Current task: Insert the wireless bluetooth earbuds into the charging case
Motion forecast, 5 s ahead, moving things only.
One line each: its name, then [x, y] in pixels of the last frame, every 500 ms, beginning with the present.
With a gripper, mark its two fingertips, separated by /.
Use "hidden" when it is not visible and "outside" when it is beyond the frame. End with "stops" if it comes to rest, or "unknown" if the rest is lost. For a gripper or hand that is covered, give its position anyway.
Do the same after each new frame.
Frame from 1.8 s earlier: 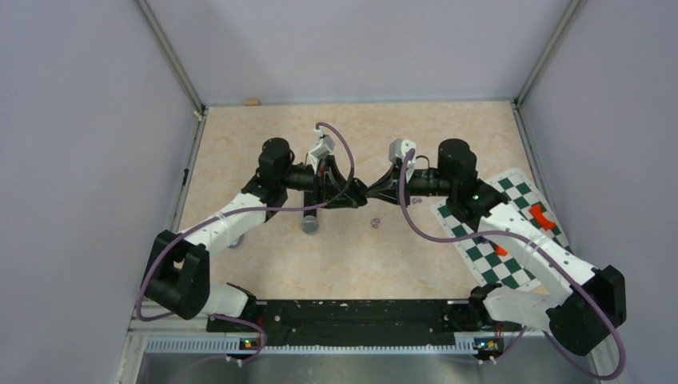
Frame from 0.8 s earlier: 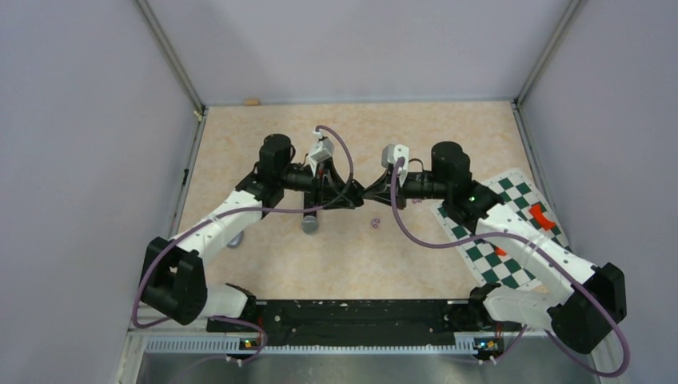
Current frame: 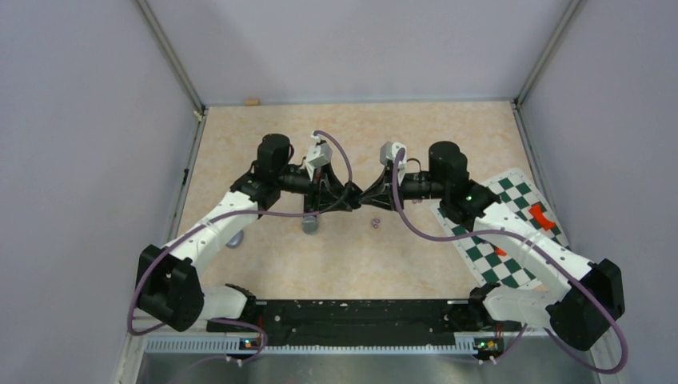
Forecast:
robot's right gripper: [357, 201]/[358, 198] [359, 205]/[359, 198] [367, 206]/[367, 198] [362, 205]/[362, 201] [360, 198]/[360, 195] [358, 195]/[358, 194] [358, 195]/[358, 194] [359, 199]/[359, 194] [364, 200]/[365, 189] [360, 194]/[367, 168] [359, 194]/[368, 166]

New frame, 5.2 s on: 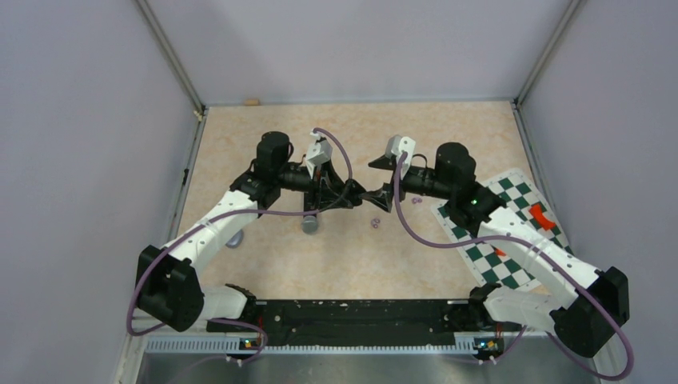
robot's right gripper: [359, 193]/[368, 164] [366, 192]/[375, 160] [373, 156]/[389, 141] [359, 167]/[365, 161] [359, 184]/[362, 182] [356, 190]/[359, 188] [355, 192]/[358, 190] [354, 195]/[357, 193] [352, 196]/[353, 195] [351, 200]/[351, 200] [368, 159]/[369, 159]

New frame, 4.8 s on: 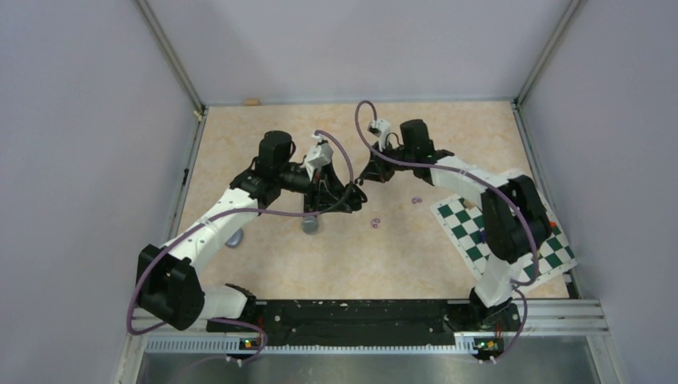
black charging case: [357, 197] [359, 181] [359, 175] [361, 175] [361, 175] [361, 176] [361, 176] [361, 177] [360, 179] [360, 180] [360, 187]
black earbud: [357, 204] [359, 188] [360, 181] [362, 181] [362, 181] [362, 182] [362, 182] [362, 183] [362, 185] [362, 186] [362, 193]
black earbud: [360, 181] [388, 140] [386, 140] [370, 155] [364, 165] [362, 168] [362, 168] [361, 169] [359, 173] [359, 175] [359, 182]
robot's left gripper: [355, 202]/[353, 209] [357, 186]/[357, 193] [358, 180]/[360, 186] [360, 181]/[362, 186] [361, 181]/[363, 185] [361, 182]/[363, 187] [361, 182]/[363, 187] [362, 182]/[363, 187] [362, 184]/[363, 188] [362, 184]/[363, 189] [361, 192]/[361, 199]
robot's right gripper: [360, 177]/[360, 176] [392, 135]/[393, 135] [391, 136]/[391, 136] [374, 151]/[374, 150] [362, 161]/[363, 160] [362, 163]/[362, 163] [362, 164]/[362, 164] [359, 166]/[360, 165] [357, 169]/[357, 169] [364, 165]/[368, 160] [359, 178]/[373, 154]

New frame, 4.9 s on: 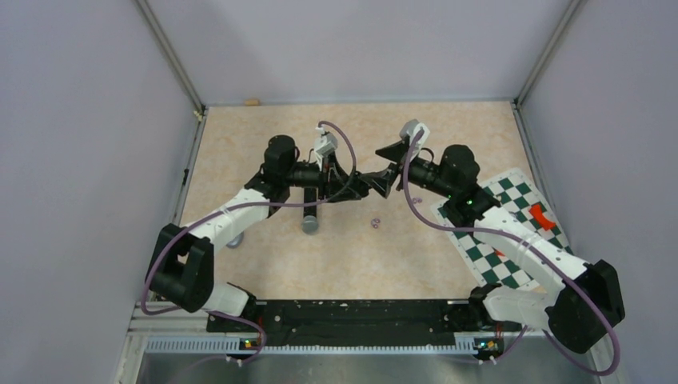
black charging case: [360, 185] [357, 198] [357, 203] stops
black earbud: [362, 191] [359, 205] [359, 209] stops
black earbud: [359, 179] [357, 194] [357, 198] stops
robot's left gripper: [361, 190]/[362, 196] [359, 204]/[358, 211] [359, 208]/[358, 216] stops
robot's right gripper: [360, 174]/[375, 151] [358, 197]/[366, 168] [353, 199]/[362, 170] [353, 195]/[365, 166] [360, 203]/[368, 170] [362, 203]/[370, 170] [364, 205]/[372, 172] [364, 210]/[369, 176] [364, 213]/[367, 178] [364, 208]/[369, 174] [363, 205]/[370, 171]

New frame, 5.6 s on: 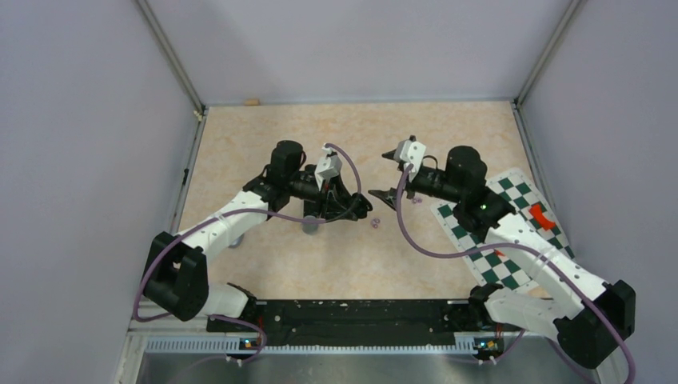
robot's left gripper: [360, 210]/[359, 217] [360, 210]/[359, 218] [360, 211]/[359, 218] [361, 211]/[359, 218] [361, 210]/[359, 217] [361, 209]/[360, 217] [361, 206]/[360, 213] [362, 204]/[361, 212] [363, 196]/[360, 220] [362, 198]/[360, 218] [362, 203]/[361, 213]
robot's right gripper: [369, 189]/[382, 156] [366, 186]/[380, 155] [365, 202]/[372, 169] [365, 203]/[372, 169] [368, 219]/[369, 186] [361, 215]/[362, 196] [361, 211]/[361, 203] [360, 207]/[360, 203] [362, 201]/[362, 195] [362, 200]/[363, 194] [363, 209]/[363, 204]

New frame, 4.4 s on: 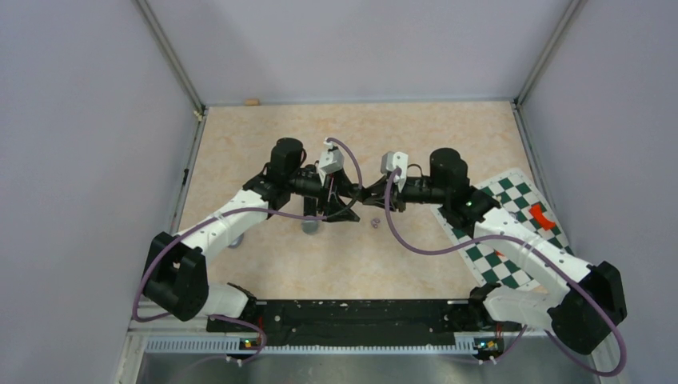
robot's right gripper: [362, 198]/[363, 193] [363, 209]/[363, 203] [363, 214]/[365, 192] [367, 204]/[373, 179] [374, 184]/[385, 159] [369, 195]/[376, 173] [371, 198]/[378, 171] [366, 207]/[372, 176] [372, 183]/[386, 153] [369, 203]/[376, 171] [366, 197]/[376, 166]

